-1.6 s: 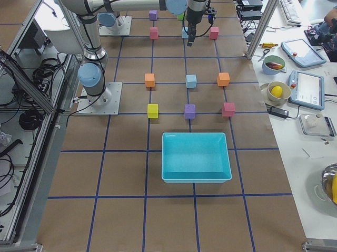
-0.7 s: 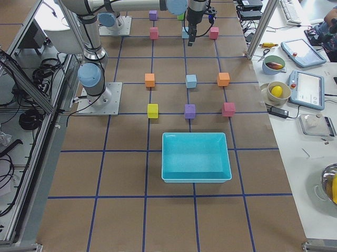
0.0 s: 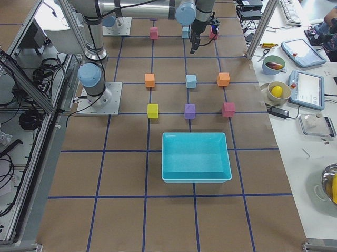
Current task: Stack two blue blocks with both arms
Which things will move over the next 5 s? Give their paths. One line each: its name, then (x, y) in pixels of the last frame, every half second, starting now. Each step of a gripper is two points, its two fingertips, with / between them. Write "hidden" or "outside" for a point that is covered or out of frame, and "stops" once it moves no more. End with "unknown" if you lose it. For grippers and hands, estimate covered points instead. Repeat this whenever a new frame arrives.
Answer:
light blue block: (191, 81) (191, 81) (191, 81) (192, 81) (192, 81) (197, 74) (204, 64) (211, 54) stops
robot's left gripper: outside outside outside outside outside (184, 1)/(185, 7) (186, 16)/(185, 23) (186, 23)/(185, 30) (186, 26)/(185, 32) (185, 27)/(185, 34) (187, 28)/(187, 32)
robot's right gripper: (192, 42)/(192, 53) (198, 57)/(199, 67) (192, 69)/(193, 80) (189, 75)/(190, 85) (193, 79)/(193, 87) (203, 70)/(203, 77) (213, 54)/(212, 60) (215, 48)/(215, 54) (214, 49)/(214, 55) (214, 52)/(215, 58) (215, 50)/(216, 58)

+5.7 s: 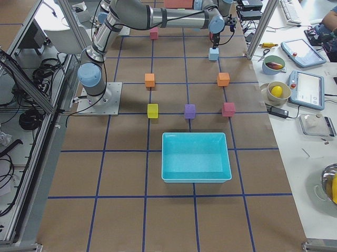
light blue block: (196, 25) (205, 31) (213, 36) (215, 43) (215, 45) (215, 46) stops
robot's left gripper: (195, 23)/(195, 26) (203, 26)/(205, 30) (211, 34)/(213, 38) (213, 40)/(215, 44) (213, 43)/(214, 47) (213, 44)/(214, 48) (213, 42)/(215, 49) (213, 40)/(216, 47) (212, 28)/(215, 34) (204, 3)/(205, 9) outside
robot's right gripper: (214, 39)/(214, 48) (199, 37)/(200, 47) (184, 35)/(185, 45) (181, 35)/(182, 45) (180, 35)/(181, 45) (179, 35)/(180, 46) (180, 36)/(181, 47) stops

